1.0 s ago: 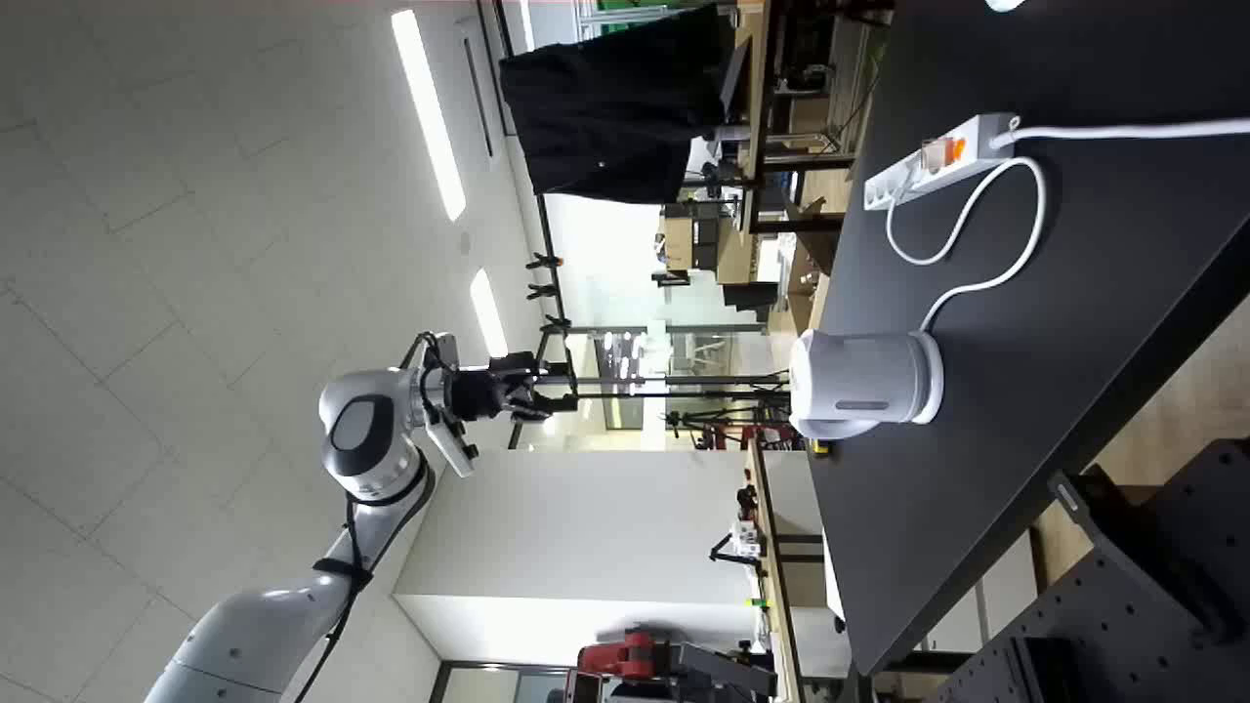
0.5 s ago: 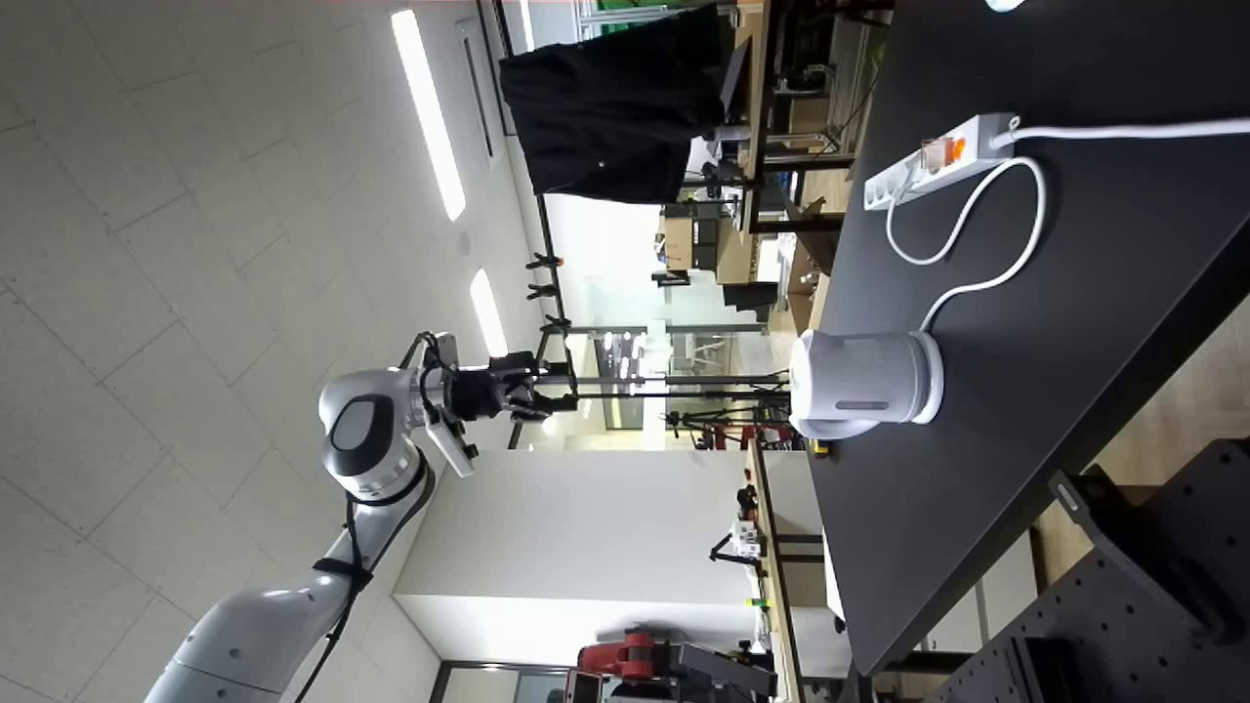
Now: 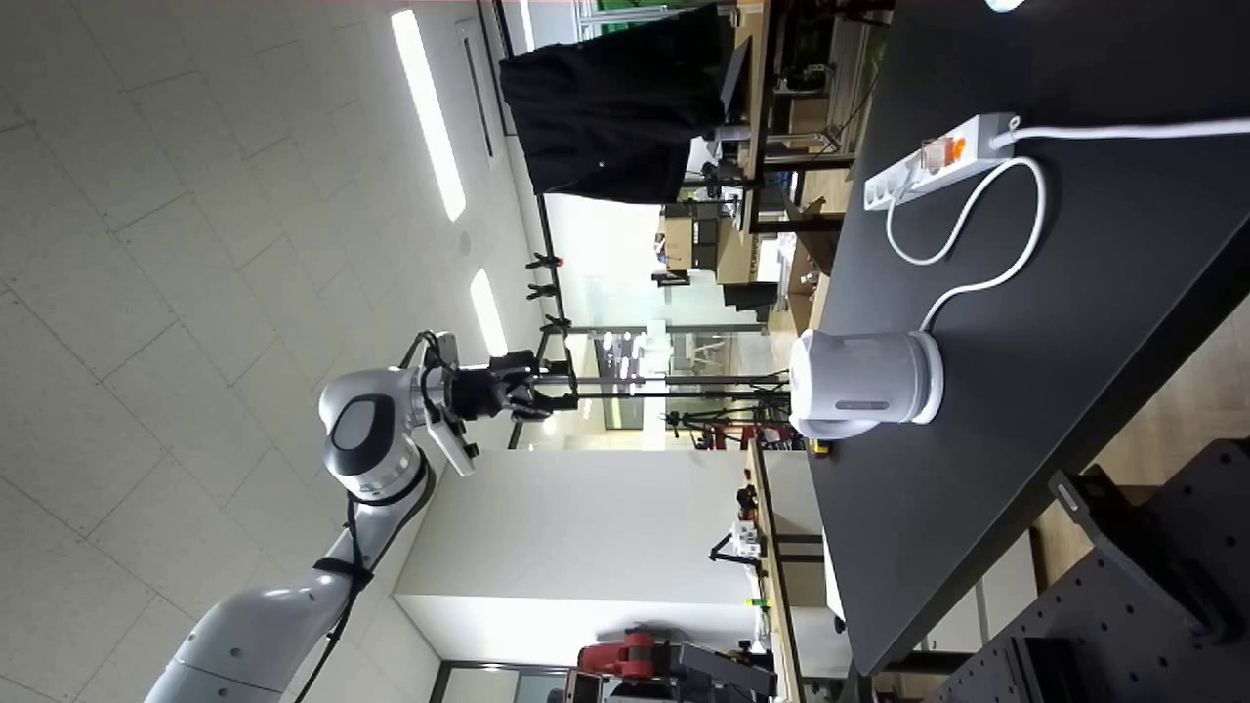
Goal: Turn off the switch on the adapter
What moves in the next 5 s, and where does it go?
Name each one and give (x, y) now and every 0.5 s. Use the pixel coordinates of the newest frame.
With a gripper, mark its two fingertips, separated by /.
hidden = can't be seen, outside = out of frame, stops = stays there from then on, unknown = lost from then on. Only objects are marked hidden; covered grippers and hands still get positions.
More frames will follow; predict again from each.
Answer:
gripper: (569, 368)/(577, 401) (597, 363)/(605, 397) (646, 340)/(650, 360) (666, 295)/(666, 296) (671, 257)/(671, 257) (670, 256)/(671, 256) (719, 221)/(719, 222) (798, 208)/(798, 209) (795, 207)/(795, 207) (862, 174)/(862, 174) (926, 136)/(926, 136)

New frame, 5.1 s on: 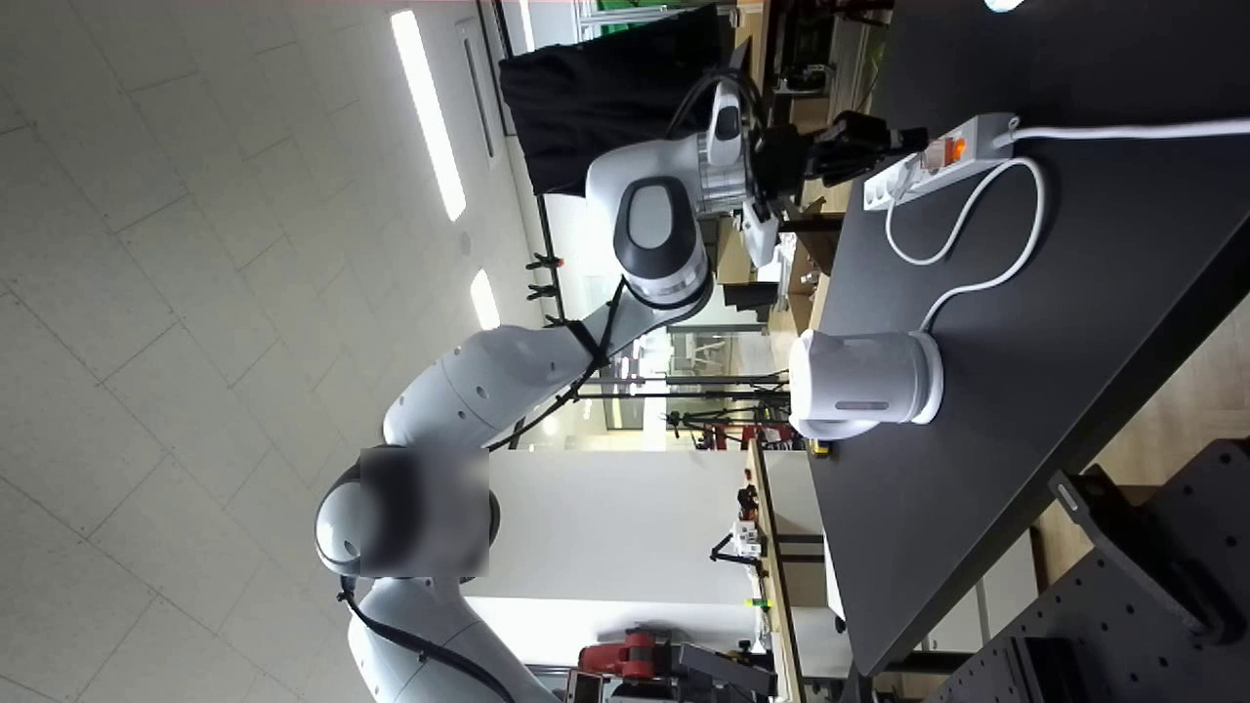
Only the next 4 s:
gripper: (928, 134)/(928, 134) (937, 142)/(937, 142) (952, 138)/(952, 138) (956, 144)/(956, 144) (957, 144)/(956, 145) (957, 149)/(957, 149) (956, 159)/(955, 159) (904, 176)/(904, 177) (814, 206)/(815, 210)

